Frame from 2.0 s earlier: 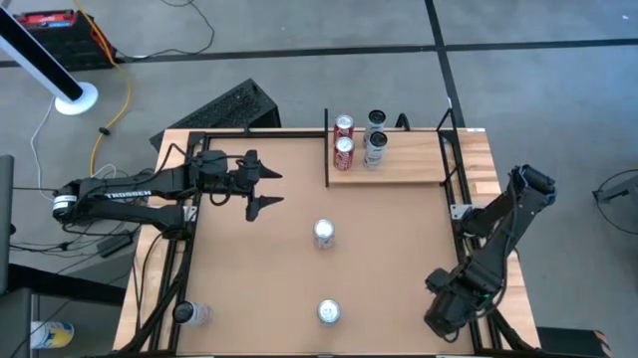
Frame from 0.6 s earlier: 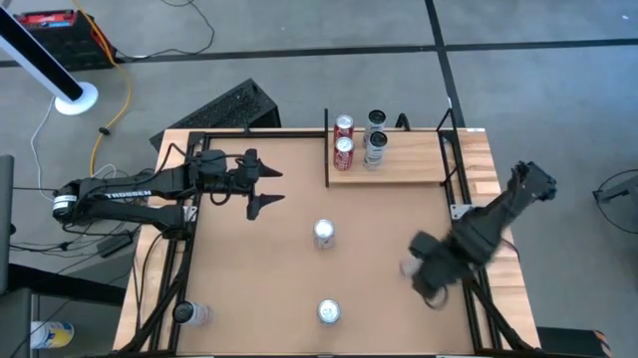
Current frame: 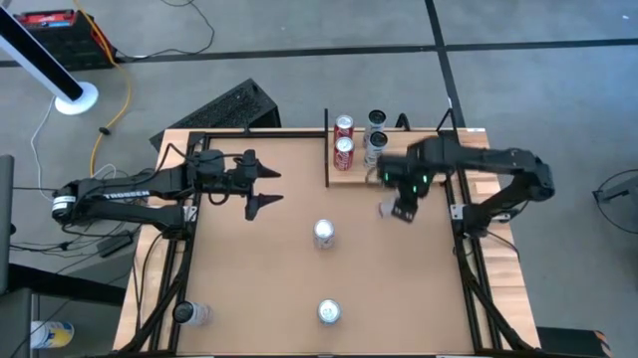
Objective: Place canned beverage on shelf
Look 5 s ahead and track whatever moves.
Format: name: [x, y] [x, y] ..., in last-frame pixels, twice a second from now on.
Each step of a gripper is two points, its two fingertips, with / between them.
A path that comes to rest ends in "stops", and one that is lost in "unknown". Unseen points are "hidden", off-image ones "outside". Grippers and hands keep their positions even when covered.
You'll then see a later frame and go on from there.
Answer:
white can with black lid: [391, 207] [394, 167] [397, 127] [401, 130] stops
robot's right gripper: [406, 210]/[413, 195] [419, 165]/[427, 151] [408, 131]/[416, 116] [414, 134]/[421, 120] [414, 139]/[421, 126] [412, 141]/[420, 125] [413, 140]/[421, 124] [421, 133]/[430, 115] [426, 136]/[428, 132] [422, 132]/[422, 132] [417, 120]/[417, 120]

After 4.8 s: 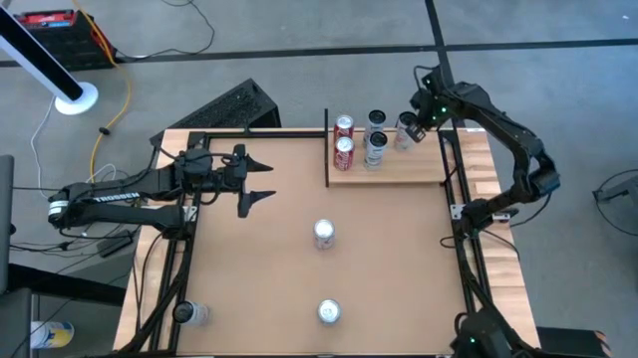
robot's left gripper: [273, 169]/[276, 190] [273, 169]/[276, 190] [273, 169]/[276, 190] [273, 169]/[276, 190] [273, 178]/[275, 197] [263, 226]/[262, 246] [233, 284]/[229, 302] [204, 305]/[203, 321] [204, 293]/[205, 309] [210, 282]/[211, 298] [242, 254]/[241, 270]
robot's right gripper: [417, 124]/[417, 124] [415, 116]/[415, 116] [414, 114]/[414, 114] [414, 101]/[415, 101] [389, 120]/[389, 120] [356, 201]/[356, 201] [342, 249]/[342, 248] [330, 274]/[330, 273] [332, 284]/[332, 284] stops

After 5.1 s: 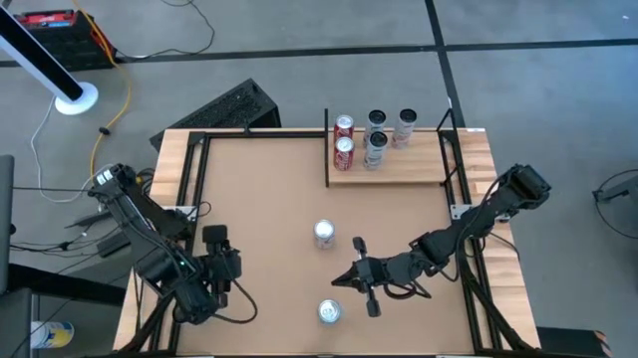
white can with black lid: [192, 313] [192, 313] [192, 313] [193, 313] [193, 313] [202, 307] [243, 274] [267, 241] [274, 219] [276, 218] [284, 215]
robot's left gripper: [241, 253]/[241, 271] [209, 277]/[211, 305] [189, 293]/[193, 321] [188, 298]/[188, 327] [189, 299]/[188, 328] [191, 303]/[189, 323] [237, 276]/[234, 295] [271, 225]/[264, 241] [274, 205]/[267, 220] [274, 208]/[267, 222] [275, 198]/[267, 222]
robot's right gripper: [333, 285]/[332, 284] [333, 285]/[333, 284] [333, 285]/[333, 285] [334, 286]/[334, 285] [334, 285]/[334, 284] [335, 285]/[335, 284] [339, 279]/[339, 279] [351, 262]/[351, 261] [342, 235]/[342, 234] [337, 223]/[337, 222] [338, 224]/[337, 223]

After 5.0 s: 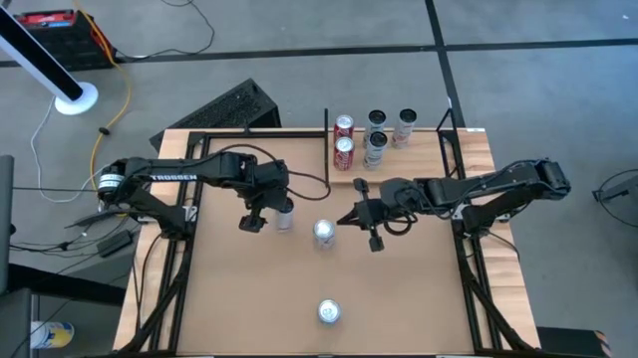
white can with black lid: [284, 215] [279, 218] [279, 218] [279, 218] [279, 218] [279, 218] [279, 218] [282, 216] [293, 210] [305, 203] [328, 193]
robot's left gripper: [275, 198]/[267, 222] [254, 185]/[250, 208] [255, 169]/[261, 186] [241, 167]/[244, 170] [251, 181]/[251, 181] [253, 195]/[253, 195] [254, 199]/[254, 199] stops
robot's right gripper: [338, 224]/[337, 223] [333, 222]/[333, 222] [295, 211]/[295, 210] [277, 223]/[275, 214] [280, 223]/[273, 200] [275, 223]/[269, 199] [276, 223]/[269, 200] [274, 226]/[267, 204] [274, 226]/[267, 204] [279, 220]/[275, 203] [320, 195]/[317, 175]

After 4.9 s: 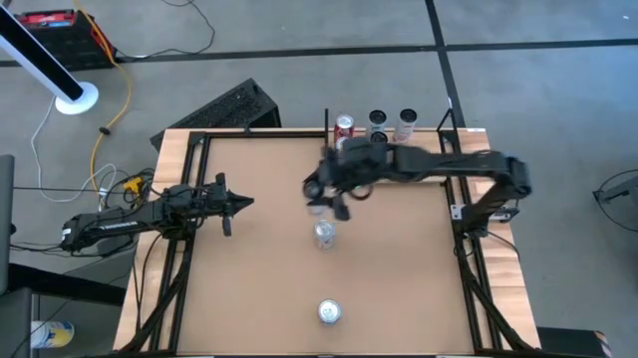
white can with black lid: [315, 198] [381, 175] [403, 161] [402, 154] stops
robot's right gripper: [306, 203]/[303, 183] [378, 166]/[385, 149] [400, 150]/[412, 141] [394, 144]/[406, 135] [393, 145]/[407, 134] [392, 143]/[409, 130] [388, 135]/[404, 119] [345, 221]/[347, 195] [321, 235]/[325, 210] [317, 242]/[321, 218] [318, 241]/[320, 217]

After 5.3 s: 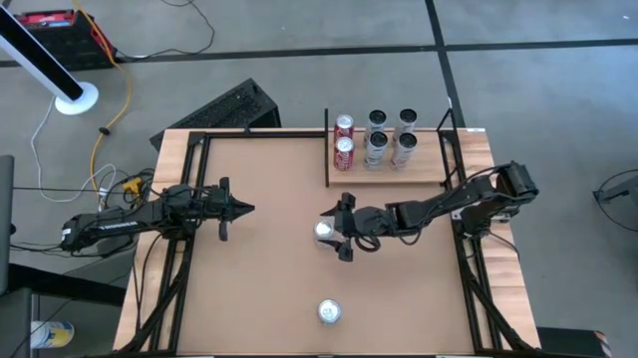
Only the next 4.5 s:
silver can: [324, 234] [324, 234] [324, 234] [324, 234] [324, 233] [327, 231] [329, 228] [362, 196] [402, 156] [435, 124]
robot's right gripper: [319, 241]/[321, 216] [319, 239]/[321, 213] [319, 243]/[322, 218] [319, 240]/[324, 215] [318, 237]/[324, 214] [317, 238]/[323, 216] [319, 235]/[325, 216] [351, 207]/[358, 187] [409, 139]/[424, 124] [422, 120]/[441, 111]

